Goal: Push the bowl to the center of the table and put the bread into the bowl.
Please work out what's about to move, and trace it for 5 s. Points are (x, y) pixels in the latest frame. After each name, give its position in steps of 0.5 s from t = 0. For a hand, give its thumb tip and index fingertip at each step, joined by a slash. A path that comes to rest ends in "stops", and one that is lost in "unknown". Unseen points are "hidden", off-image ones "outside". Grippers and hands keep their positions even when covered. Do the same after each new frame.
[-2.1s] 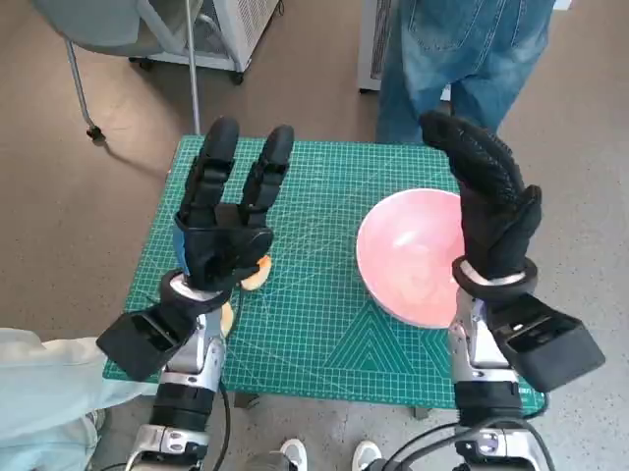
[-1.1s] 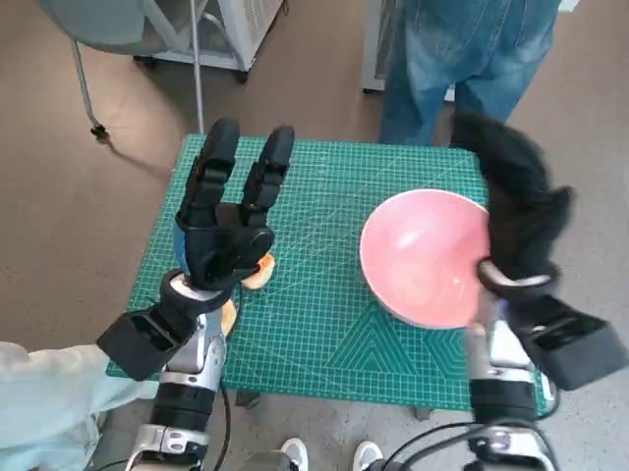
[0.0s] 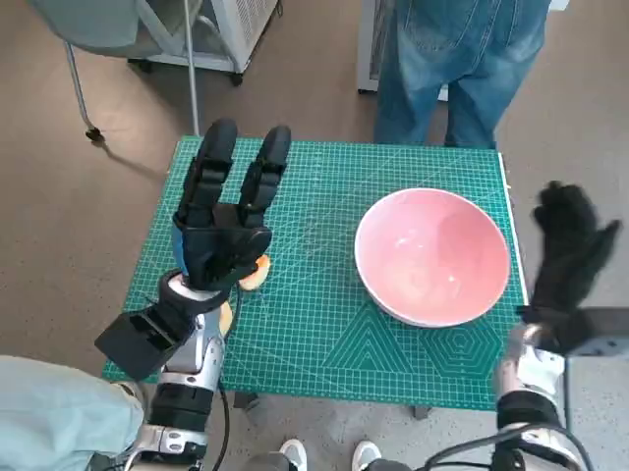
pink bowl: (433, 258) (409, 249) (382, 245) (349, 238) (345, 238) stops
left robot hand: (280, 131)/(224, 123) (279, 129)/(223, 122) (270, 132)/(213, 125) (260, 134)/(203, 128) (239, 183)/(213, 131) (218, 231)/(222, 134) (191, 224)/(193, 128) (189, 231)/(203, 142) (214, 253)/(250, 180) (219, 261)/(258, 198) (218, 266)/(257, 208)
right robot hand: (617, 223)/(575, 188) (545, 204)/(505, 183) (519, 184)/(476, 166) (486, 163)/(442, 146) (511, 147)/(462, 121) (536, 131)/(482, 96) (552, 167)/(459, 105) (559, 190)/(442, 113) (555, 191)/(439, 116) (558, 191)/(440, 116) (559, 194)/(442, 119)

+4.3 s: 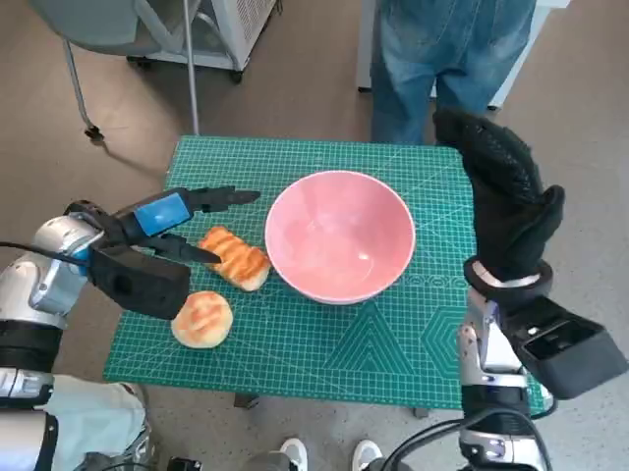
long striped bread: (235, 257) (235, 257) (235, 257) (235, 257) (238, 260) (239, 259) (229, 243) (219, 163) (287, 150) (348, 217) (345, 235)
left robot hand: (219, 259)/(258, 194) (218, 264)/(257, 204) (217, 270)/(256, 214) (215, 278)/(254, 227) (221, 278)/(260, 230) (226, 276)/(262, 234) (215, 258)/(250, 224) (198, 183)/(240, 133) (255, 163)/(314, 115) (321, 225)/(377, 194) (322, 247)/(374, 212)
right robot hand: (557, 189)/(439, 115) (559, 193)/(441, 118) (560, 195)/(442, 121) (559, 194)/(442, 120) (560, 194)/(443, 118) (561, 195)/(445, 118) (565, 196)/(448, 118) (567, 193)/(449, 117) (565, 192)/(447, 118) (564, 190)/(445, 118) (569, 195)/(447, 121)

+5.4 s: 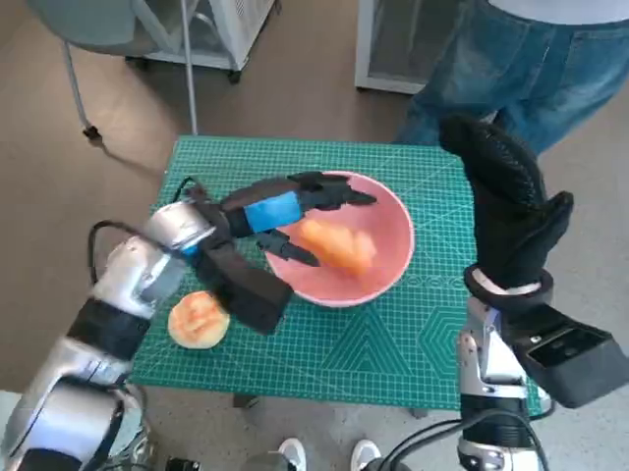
round bread bun: (203, 318) (203, 318) (203, 318) (203, 318) (203, 318) (203, 317) (203, 315) (198, 301) (200, 256) (249, 185) (319, 199)
left robot hand: (317, 263)/(374, 200) (244, 288)/(293, 210) (171, 313)/(211, 219) (163, 341)/(195, 248) (184, 349)/(215, 265) (198, 350)/(231, 275) (205, 348)/(239, 286) (201, 328)/(232, 283) (200, 288)/(227, 243) (250, 230)/(272, 189) (315, 236)/(351, 203)
right robot hand: (567, 196)/(445, 124) (564, 198)/(443, 125) (562, 201)/(440, 127) (557, 196)/(436, 126) (553, 191)/(430, 125) (554, 188)/(430, 122) (559, 186)/(434, 119) (560, 186)/(434, 119) (561, 185)/(435, 120) (558, 184)/(435, 119) (562, 188)/(438, 120)

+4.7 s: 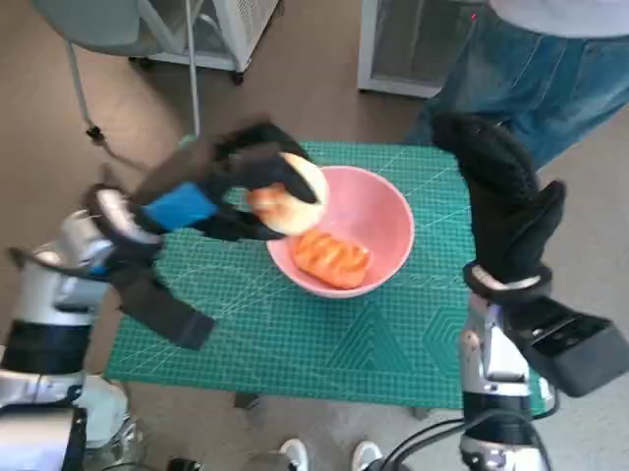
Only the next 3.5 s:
round bread bun: (288, 193) (340, 202) (331, 213) (341, 221) (348, 225) (351, 225) (343, 223) (342, 222)
left robot hand: (283, 235)/(314, 200) (336, 236)/(375, 204) (328, 244)/(380, 180) (326, 225)/(364, 125) (300, 157)/(292, 85) (267, 83)/(203, 70) (267, 98)/(200, 92) (264, 102)/(198, 96)
right robot hand: (557, 184)/(435, 120) (565, 190)/(440, 121) (581, 196)/(453, 126) (577, 197)/(450, 127) (571, 193)/(442, 123) (562, 186)/(430, 115) (545, 178)/(419, 105) (536, 170)/(415, 98)

